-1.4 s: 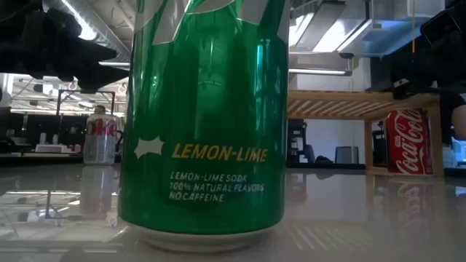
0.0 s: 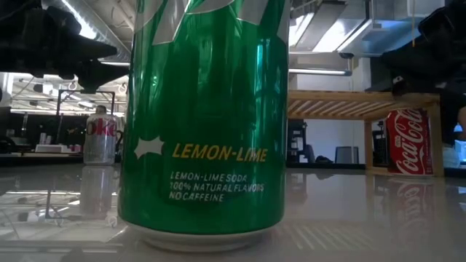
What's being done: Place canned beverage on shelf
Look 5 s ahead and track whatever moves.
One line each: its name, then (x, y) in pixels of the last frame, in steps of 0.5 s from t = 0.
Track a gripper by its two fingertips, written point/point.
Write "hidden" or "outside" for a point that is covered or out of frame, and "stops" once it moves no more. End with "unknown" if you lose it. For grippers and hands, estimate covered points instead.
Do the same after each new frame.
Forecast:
red Coca-Cola can with white lettering: (409, 141) (409, 141) (409, 141) (409, 141) (409, 141) (409, 141) (409, 141) (405, 141) (390, 107) (374, 64) (361, 38)
robot's left gripper: (129, 71)/(117, 53) (130, 53)/(122, 36) (133, 55)/(127, 39) (133, 51)/(126, 35) (132, 50)/(126, 32) (132, 50)/(126, 32) (132, 50)/(126, 33) (132, 49)/(126, 32) (132, 48)/(125, 30) (132, 48)/(125, 28) (132, 45)/(125, 24)
robot's right gripper: (382, 59)/(379, 61) (367, 44)/(366, 47) (377, 42)/(377, 44) (406, 72)/(417, 75) (399, 86)/(419, 84) (395, 108)/(418, 105) (393, 126)/(415, 119) (392, 131)/(406, 125) (390, 122)/(402, 120) (374, 61)/(383, 69) (350, 20)/(363, 25)

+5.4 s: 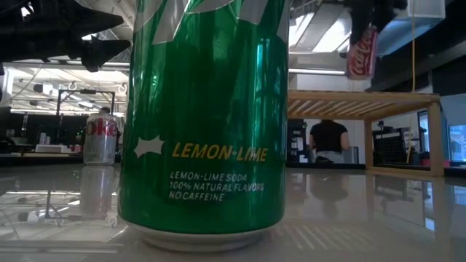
red Coca-Cola can with white lettering: (362, 53) (357, 73) (361, 76) stops
robot's left gripper: (131, 43)/(125, 22) (131, 43)/(124, 21) (131, 43)/(124, 21) (131, 43)/(124, 21) (131, 43)/(124, 21) (129, 37)/(123, 15) (132, 37)/(123, 13) (159, 43)/(151, 21) (185, 70)/(182, 51) (195, 98)/(193, 83) (200, 99)/(197, 84)
robot's right gripper: (353, 44)/(367, 42) (348, 70)/(361, 67) (352, 73)/(365, 71) (349, 78)/(362, 77) (350, 73)/(365, 72) (341, 42)/(356, 46) (317, 5)/(321, 22) (299, 5)/(293, 29) (278, 34)/(275, 54) (252, 70)/(250, 85) (242, 84)/(242, 96)

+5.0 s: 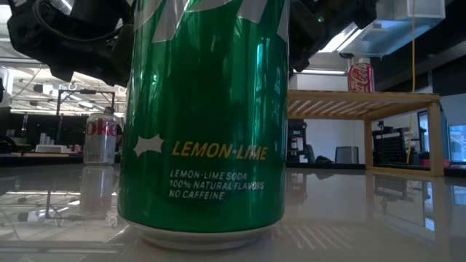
red Coke Zero can with black lettering: hidden hidden hidden hidden (304, 38) (318, 52) (329, 69) (329, 76) stops
robot's right gripper: (242, 84)/(242, 96) (242, 100)/(242, 109) (242, 102)/(243, 109) (254, 81)/(252, 90) (286, 11)/(283, 27) (314, 29)/(318, 33) (322, 53)/(325, 56) (321, 64)/(323, 67) stops

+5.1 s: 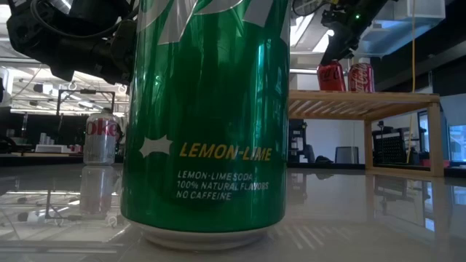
green Sprite can: (208, 111) (208, 111) (208, 111) (208, 111) (208, 111) (208, 111) (211, 110) (210, 108) (206, 106) (206, 106) (198, 106)
robot's left gripper: (201, 96)/(198, 79) (201, 96)/(198, 78) (202, 93)/(198, 74) (210, 85)/(202, 64) (182, 66)/(157, 25) (154, 63)/outside (164, 106)/(94, 8) (202, 114)/(194, 54) (215, 115)/(208, 67) (227, 122)/(228, 80) (227, 121)/(218, 69)
robot's right gripper: (322, 66)/(326, 68) (325, 67)/(331, 68) (325, 39)/(330, 46) outside/(303, 9) outside outside/(306, 14) outside/(279, 43) outside/(248, 79) outside/(217, 12) outside/(201, 14) outside/(170, 36)

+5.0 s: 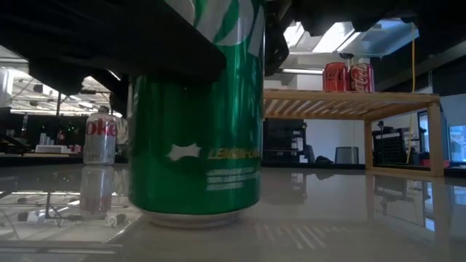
green Sprite can: (198, 106) (172, 103) (153, 109) (222, 106) (247, 106) (265, 106) (265, 106) (265, 106) (264, 106) (263, 106) (279, 64)
robot's left gripper: (227, 121)/(218, 69) (198, 114)/(146, 28) (151, 119)/(73, 46) (184, 133)/(170, 106) (194, 149)/(200, 144) (181, 160)/(190, 159) (170, 160)/(167, 158) (168, 162)/(164, 161) (169, 162)/(164, 161) (170, 161)/(167, 158) (168, 158)/(158, 155)
robot's right gripper: outside/(170, 36) outside/(169, 11) outside (292, 69)/(271, 111) (312, 86)/(284, 128) outside/(324, 61) outside/(261, 1) outside/(238, 17) outside/(245, 32) (239, 45)/(243, 86) (255, 14)/(250, 58)

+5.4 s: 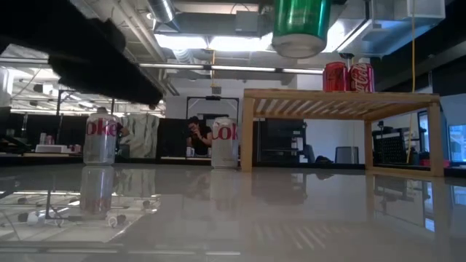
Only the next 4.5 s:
green Sprite can: (303, 4) (304, 36) (310, 64) (309, 70) stops
robot's left gripper: (163, 97)/(115, 54) (204, 114)/(166, 94) (230, 131)/(210, 119) (237, 132)/(223, 124) stops
robot's right gripper: outside (295, 22)/(300, 30) (301, 51)/(307, 56) (297, 67)/(303, 71) (299, 64)/(305, 69) (300, 59)/(305, 67) (298, 67)/(304, 73) (300, 65)/(307, 71) (307, 51)/(314, 58) (319, 47)/(322, 56)

